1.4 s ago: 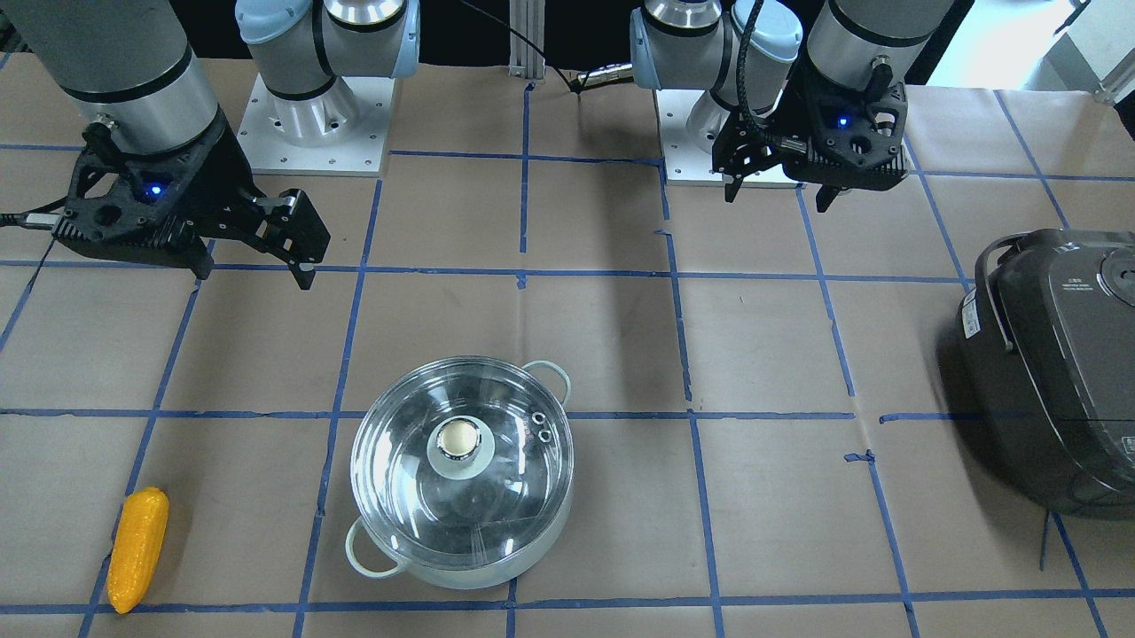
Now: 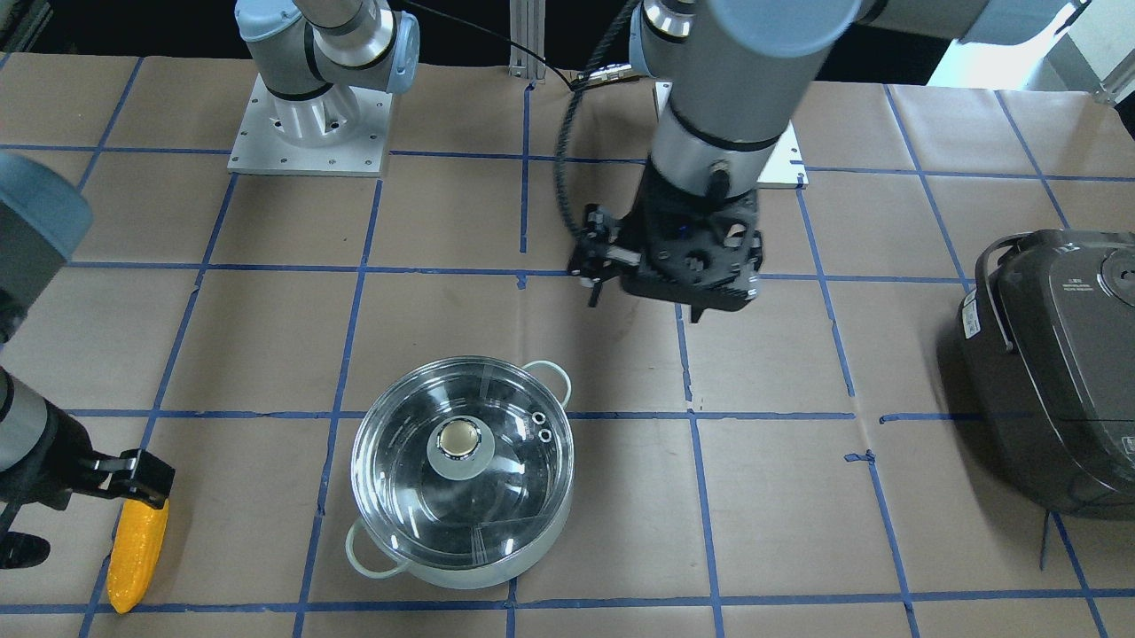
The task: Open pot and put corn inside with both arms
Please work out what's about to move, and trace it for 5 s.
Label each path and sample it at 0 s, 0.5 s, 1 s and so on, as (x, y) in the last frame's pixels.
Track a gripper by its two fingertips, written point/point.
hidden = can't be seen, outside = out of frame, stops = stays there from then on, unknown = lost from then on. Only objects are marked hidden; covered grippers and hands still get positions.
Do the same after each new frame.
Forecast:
yellow corn cob: (137, 549) (121, 537) (105, 525) (118, 512) (244, 493) (369, 474) (416, 479) (459, 486) stops
glass pot lid with knob: (461, 461) (459, 463) (457, 465) (491, 463) (657, 451) (824, 438) (814, 488) (800, 539) stops
robot's left gripper: (684, 320)/(592, 306) (515, 424)/(429, 411) (491, 446)/(412, 434) (480, 448)/(438, 438) (590, 399)/(540, 387) (850, 421)/(800, 412) (882, 490)/(839, 481) (833, 536)/(796, 527) (844, 528)/(786, 514) (873, 439)/(796, 419) (863, 306)/(776, 286)
robot's right gripper: (161, 500)/(73, 501) (156, 557)/(89, 558) (149, 553)/(118, 553) (113, 503)/(78, 503) (160, 444)/(120, 445) (384, 472)/(348, 473) (472, 480)/(440, 482) (478, 480)/(443, 482) (490, 469)/(415, 473) (433, 391)/(346, 390) (325, 310)/(232, 302)

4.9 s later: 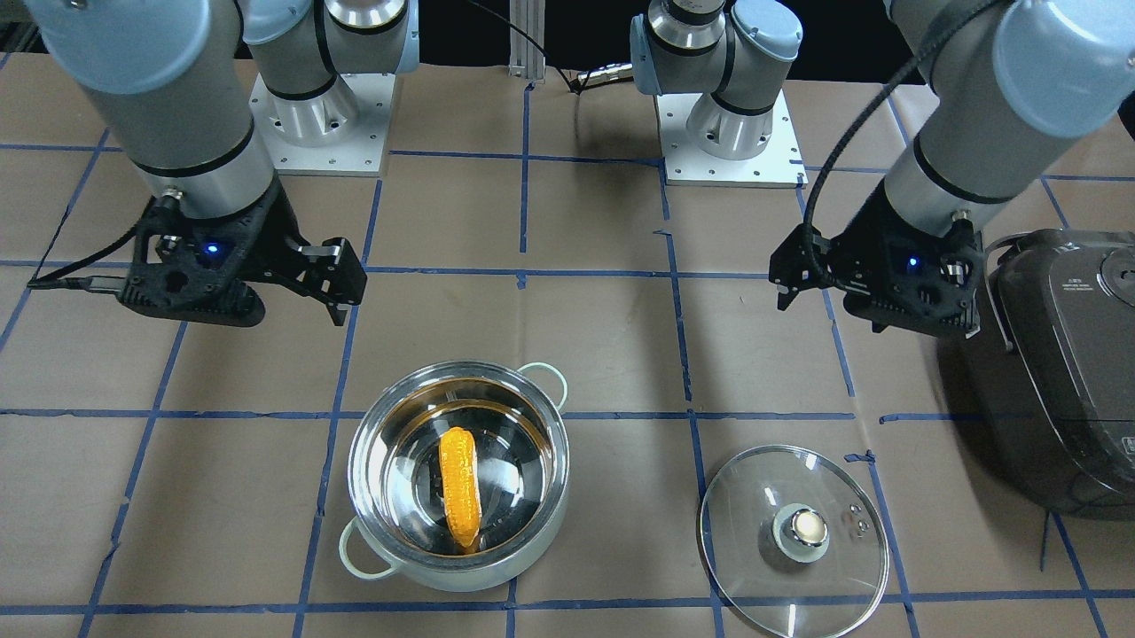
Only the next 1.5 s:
robot's left gripper: (868, 330)/(783, 310) (852, 286)/(765, 264) (847, 283)/(761, 261) (843, 260)/(757, 240)
robot's right gripper: (342, 320)/(250, 311) (311, 300)/(216, 294) (308, 245)/(211, 239) (311, 223)/(214, 217)

